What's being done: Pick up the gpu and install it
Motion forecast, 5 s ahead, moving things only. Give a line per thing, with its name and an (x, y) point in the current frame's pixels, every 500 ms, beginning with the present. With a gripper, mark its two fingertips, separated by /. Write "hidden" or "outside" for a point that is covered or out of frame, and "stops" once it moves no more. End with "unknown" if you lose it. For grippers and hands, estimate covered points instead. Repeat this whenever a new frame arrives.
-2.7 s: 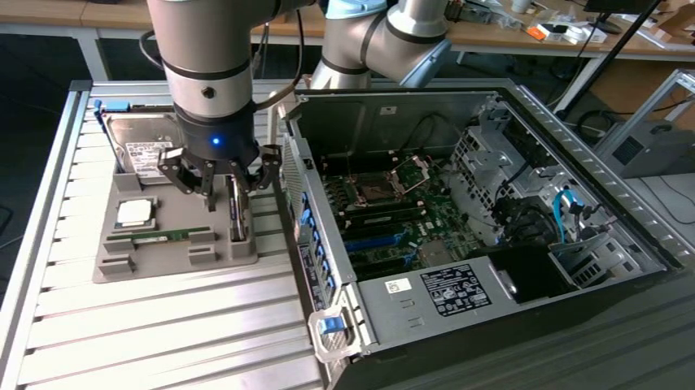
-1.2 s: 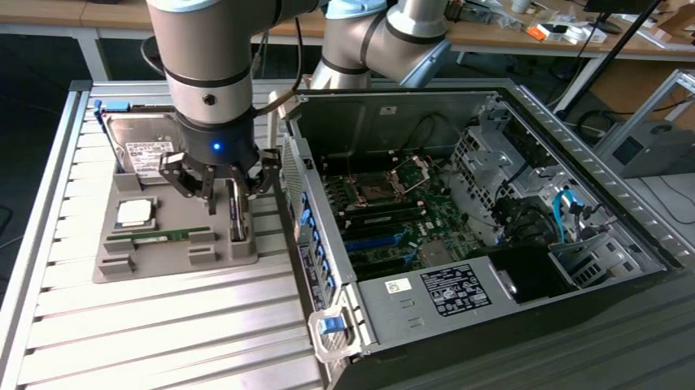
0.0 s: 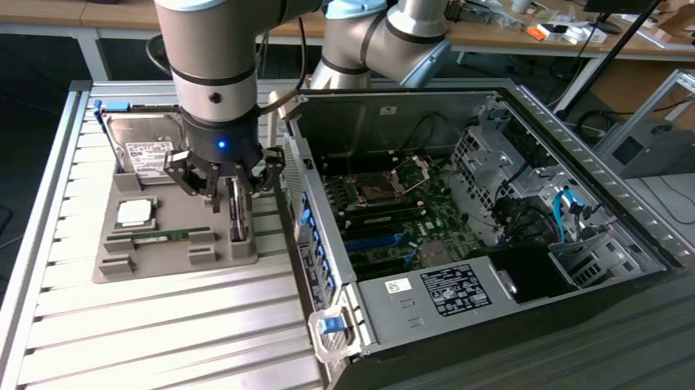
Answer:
gripper: (248, 204)/(219, 206) (249, 197)/(221, 199) (248, 191)/(220, 193) (248, 188)/(220, 189) (247, 189)/(220, 191) (247, 193)/(220, 194) (240, 195)/(228, 195) stops

